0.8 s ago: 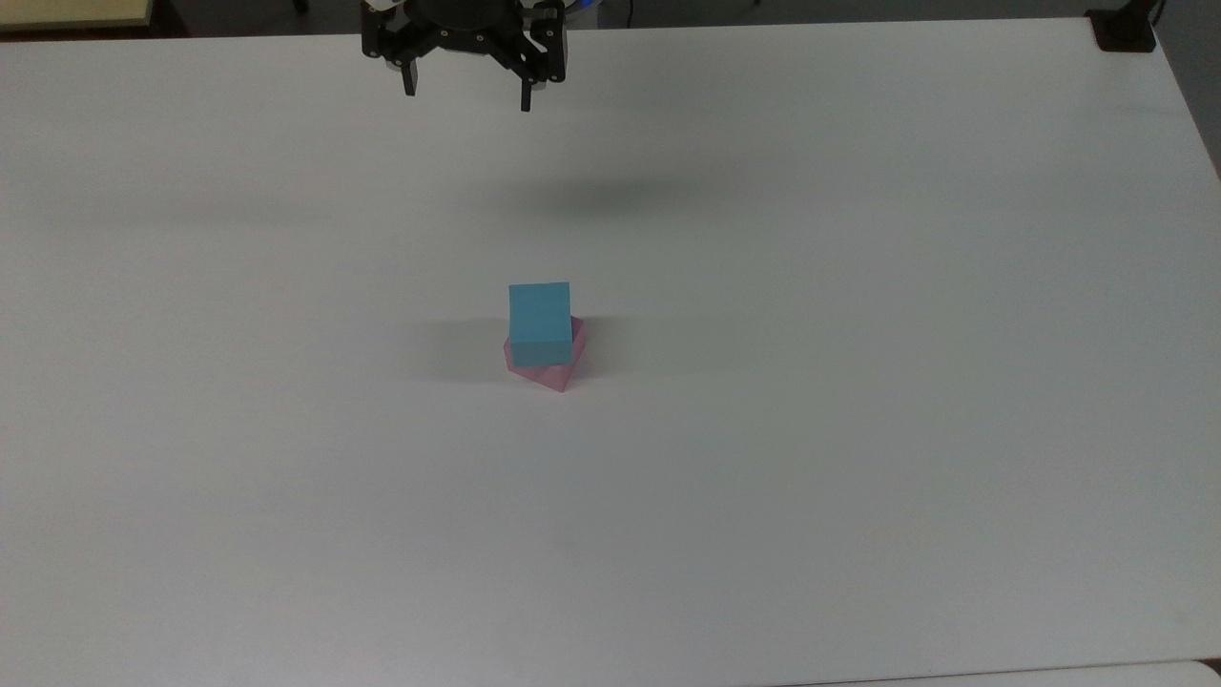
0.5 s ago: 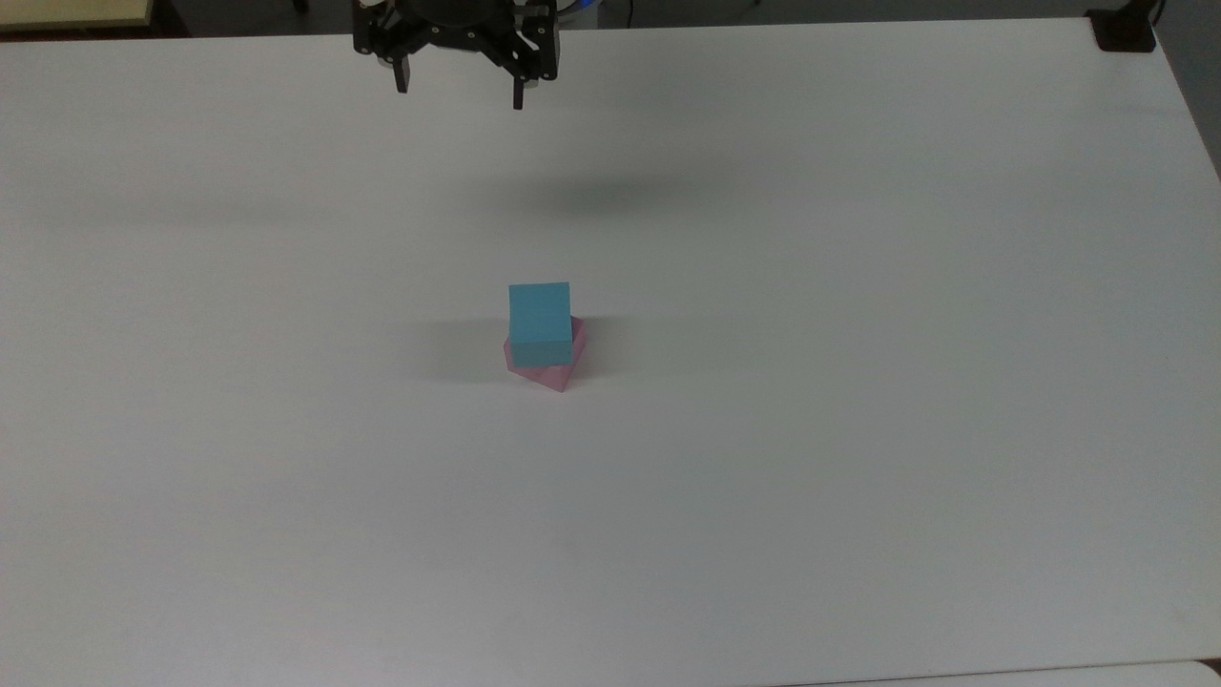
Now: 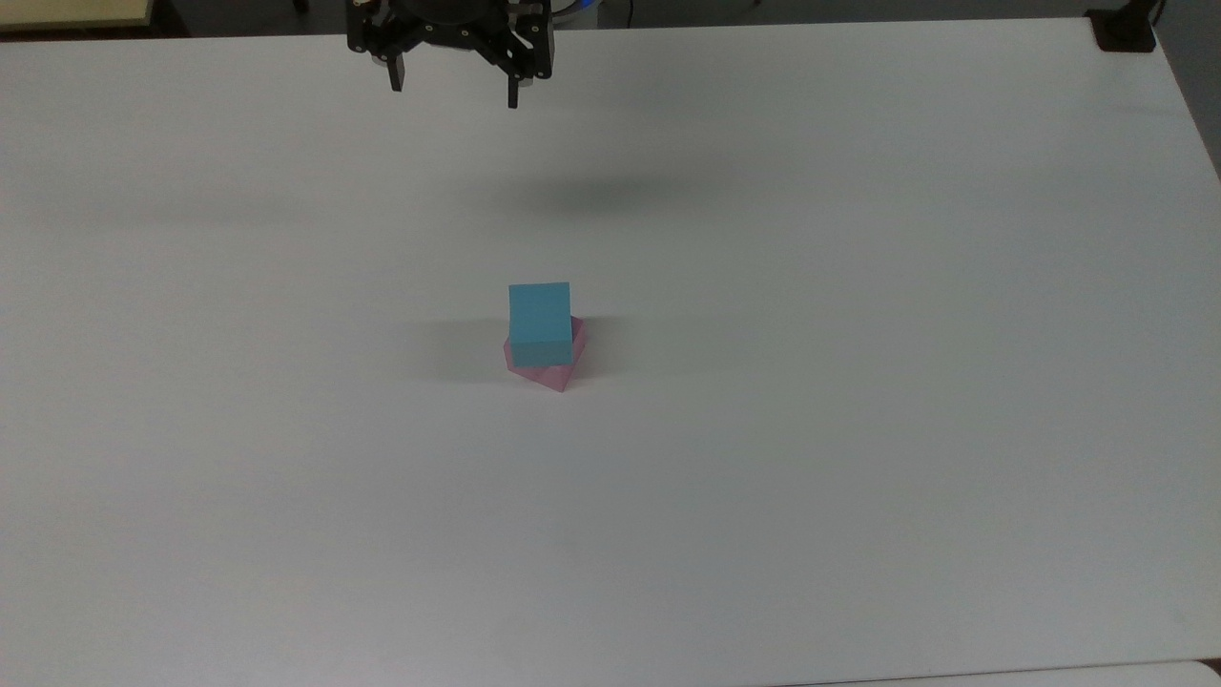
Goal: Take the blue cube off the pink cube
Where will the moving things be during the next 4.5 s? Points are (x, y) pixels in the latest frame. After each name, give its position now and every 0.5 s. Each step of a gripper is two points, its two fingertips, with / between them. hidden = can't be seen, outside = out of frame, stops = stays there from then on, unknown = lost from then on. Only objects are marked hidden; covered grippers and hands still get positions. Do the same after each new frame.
blue cube: (540, 324) (540, 324) (540, 324) (540, 324) (540, 324) (541, 324) (501, 322) (374, 329) (300, 340) (298, 347)
gripper: (402, 86)/(505, 100) (406, 91)/(511, 98) (412, 186)/(514, 188) (483, 275)/(576, 273) (501, 290)/(590, 287) (496, 295)/(583, 294) (499, 315)/(552, 314) (319, 308)/(372, 305) (273, 336)/(337, 333) (273, 291)/(368, 295)

